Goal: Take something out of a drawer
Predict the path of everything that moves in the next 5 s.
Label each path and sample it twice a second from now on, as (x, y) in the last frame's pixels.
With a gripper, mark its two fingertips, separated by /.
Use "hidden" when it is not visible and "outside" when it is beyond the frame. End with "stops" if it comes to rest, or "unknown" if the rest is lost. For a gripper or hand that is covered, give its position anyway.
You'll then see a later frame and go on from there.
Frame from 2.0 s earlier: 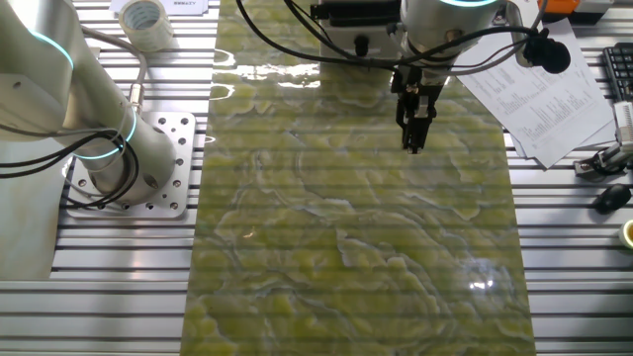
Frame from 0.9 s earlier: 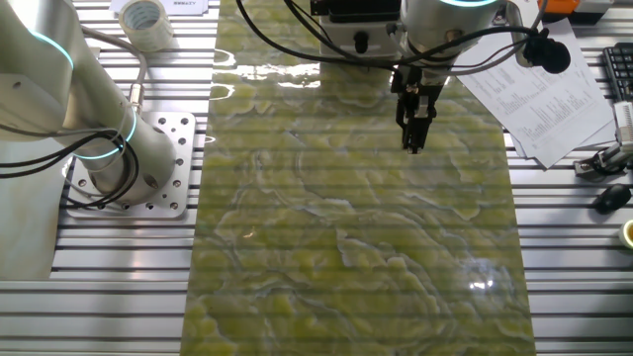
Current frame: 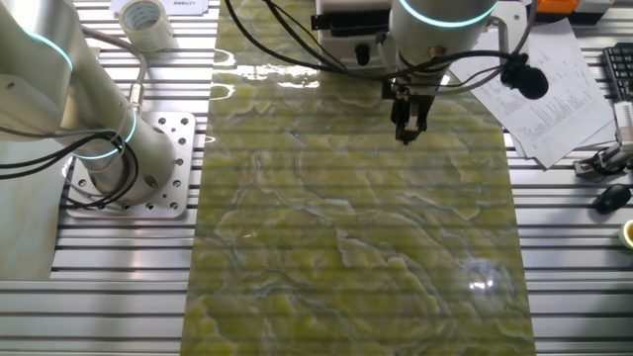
white drawer cabinet: (363, 26) (362, 29) (361, 33) (360, 37) (357, 19) (357, 13) (359, 20) (361, 26) (362, 33) (360, 29) (360, 24)
gripper: (402, 108)/(401, 140) (404, 120)/(404, 125) (404, 116)/(404, 116) (404, 92)/(404, 92) (403, 78)/(403, 78) (406, 64)/(406, 64) (406, 55)/(406, 55) (405, 42)/(405, 42) stops

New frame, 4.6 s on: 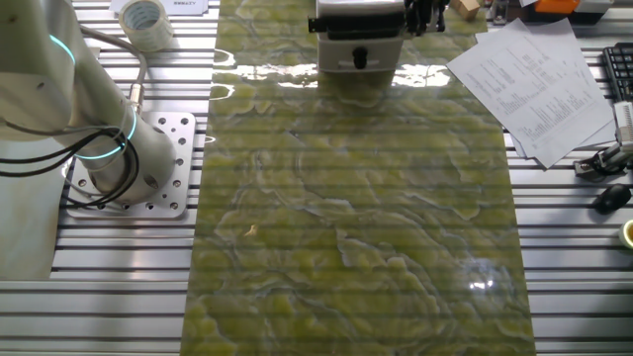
white drawer cabinet: (360, 28) (360, 24) (360, 19) (361, 20) (362, 27) (363, 34) (361, 28) (359, 22) (358, 15) (359, 18) (359, 20)
white drawer with black handle: (361, 16) (361, 12) (361, 7) (362, 8) (363, 15) (364, 21) (362, 16) (361, 9) (360, 3) (361, 6) (361, 10)
gripper: (405, 40)/(405, 40) (404, 41)/(404, 41) (390, 30)/(390, 33) (387, 27)/(388, 36) (385, 27)/(386, 36) (367, 30)/(369, 47) (365, 39)/(367, 52) (366, 30)/(367, 48) (366, 19)/(366, 38) (365, 18)/(365, 36) (366, 32)/(367, 50)

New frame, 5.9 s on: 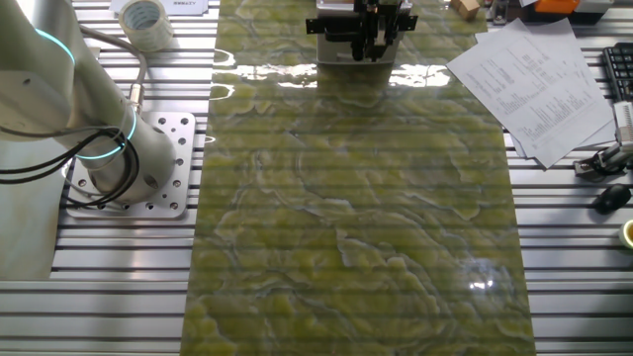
white drawer with black handle: (362, 15) (363, 21) (363, 28) (361, 32) (359, 36) (358, 39) (358, 39) (357, 37) (357, 40) (359, 46) (360, 49)
small wooden block: hidden hidden hidden hidden hidden hidden hidden (358, 37) (359, 41) (361, 49) (362, 53)
large wooden cube: hidden hidden hidden hidden (356, 16) (356, 18) (356, 18) (355, 17) (356, 20) (357, 27) (357, 30)
large wooden cube: hidden hidden hidden hidden (385, 16) (385, 18) (384, 19) hidden hidden hidden (385, 31)
large wooden cube: hidden (357, 10) (357, 19) (356, 27) (355, 34) (354, 38) (354, 38) (353, 37) (353, 41) (354, 50) (355, 54)
large wooden cube: hidden hidden hidden hidden (385, 35) (385, 39) (384, 41) hidden hidden hidden (385, 54)
gripper: (368, 44)/(369, 62) (366, 51)/(367, 70) (366, 62)/(367, 80) (365, 71)/(366, 79) (359, 77)/(360, 86) (358, 79)/(359, 88) (360, 78)/(362, 87) (364, 55)/(370, 73) (362, 25)/(370, 43) (364, 12)/(370, 20) (357, 20)/(373, 34)

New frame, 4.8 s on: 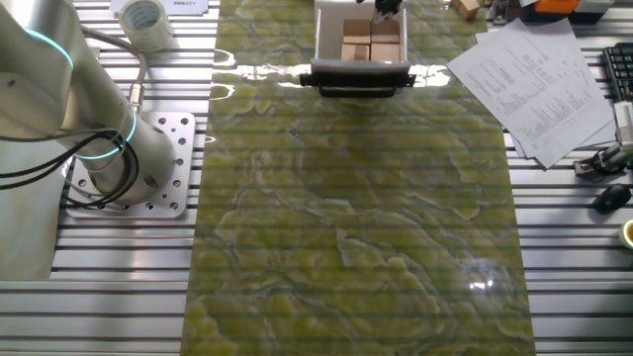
small wooden block: (362, 53) (361, 51) (359, 49) (358, 46) (358, 43) (357, 43) (359, 54) (359, 62) (356, 63) (352, 63) (356, 59)
gripper: (362, 11)/(375, 24) (350, 37)/(367, 49) (355, 46)/(373, 56) (349, 36)/(368, 46) (347, 34)/(366, 42) (346, 35)/(365, 43) (348, 44)/(367, 51) (351, 53)/(367, 58) (352, 62)/(369, 68) (344, 61)/(375, 71) (349, 69)/(364, 74)

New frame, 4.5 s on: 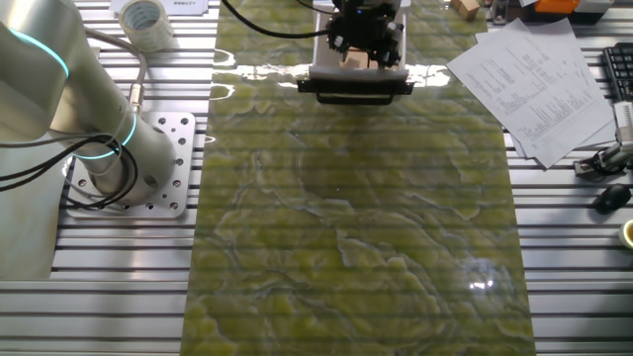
white drawer cabinet: (361, 34) (357, 32) (354, 28) (352, 22) (352, 20) (352, 20) (352, 18) (353, 16) (353, 11) stops
white drawer with black handle: (359, 55) (353, 55) (350, 50) (349, 44) (349, 41) (349, 41) (349, 39) (350, 37) (350, 32) stops
small wooden block: (352, 63) (356, 59) (352, 54) (352, 19) hidden (353, 28) (354, 31) (356, 37) (363, 64) (370, 99) (374, 128)
large wooden cube: (359, 40) hidden (346, 31) (344, 24) (343, 21) (343, 21) (342, 20) (342, 18) (342, 12) stops
large wooden cube: (387, 39) (381, 39) (378, 34) (375, 27) (374, 25) (374, 25) (374, 23) (374, 21) hidden hidden hidden
large wooden cube: (354, 61) (348, 61) (345, 56) (336, 47) (331, 43) (331, 43) (332, 41) (333, 38) (333, 32) stops
large wooden cube: (384, 61) (379, 61) (376, 57) (373, 50) (372, 47) (372, 47) (372, 46) (373, 43) hidden hidden hidden
gripper: (345, 62)/(376, 71) (347, 67)/(368, 74) (350, 57)/(359, 61) (353, 25)/(362, 29) outside/(360, 4) (351, 22)/(359, 27) (355, 45)/(363, 50) (357, 40)/(363, 47) (362, 54)/(366, 62) (375, 111)/(379, 119) (375, 123)/(377, 132)

